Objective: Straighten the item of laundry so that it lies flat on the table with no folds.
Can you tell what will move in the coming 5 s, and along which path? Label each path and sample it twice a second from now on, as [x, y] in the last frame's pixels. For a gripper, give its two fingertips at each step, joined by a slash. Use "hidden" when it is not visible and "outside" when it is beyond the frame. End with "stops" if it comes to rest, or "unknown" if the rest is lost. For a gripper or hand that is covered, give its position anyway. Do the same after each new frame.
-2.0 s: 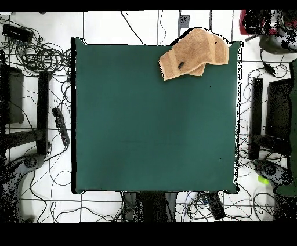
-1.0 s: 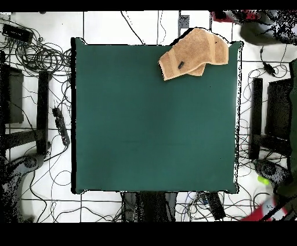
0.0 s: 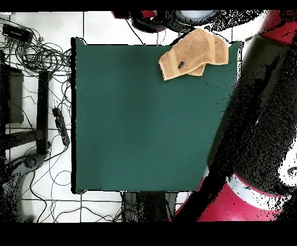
gripper: [159, 11]/[159, 11] [151, 12]/[151, 12] [126, 12]/[126, 12] [114, 11]/[114, 11] [120, 13]/[120, 13] [148, 15]/[148, 15] [182, 15]/[182, 15] [213, 16]/[213, 16] [217, 21]/[217, 21] [255, 32]/[255, 32] [266, 35]/[266, 35]

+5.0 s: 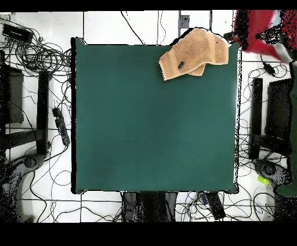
gripper: [266, 35]/[266, 35] [246, 34]/[246, 34] [229, 37]/[229, 37] [216, 43]/[216, 43] [228, 44]/[228, 44] [228, 44]/[228, 44] [222, 47]/[222, 47] [216, 50]/[216, 50] [215, 51]/[215, 51] stops

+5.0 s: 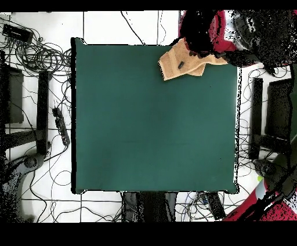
gripper: [213, 52]/[213, 52] [213, 52]/[213, 52] [212, 53]/[212, 53] [215, 57]/[215, 57] [269, 87]/[269, 87] [274, 77]/[274, 77] [266, 68]/[266, 68] [258, 65]/[258, 65] [257, 62]/[257, 62] [260, 61]/[260, 61] [252, 63]/[252, 63]

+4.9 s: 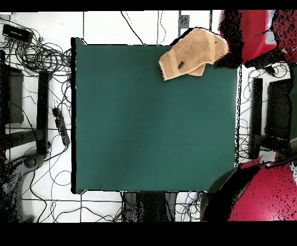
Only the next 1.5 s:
gripper: [253, 63]/[253, 63] [233, 59]/[233, 59] [233, 56]/[233, 56] [236, 50]/[236, 50]

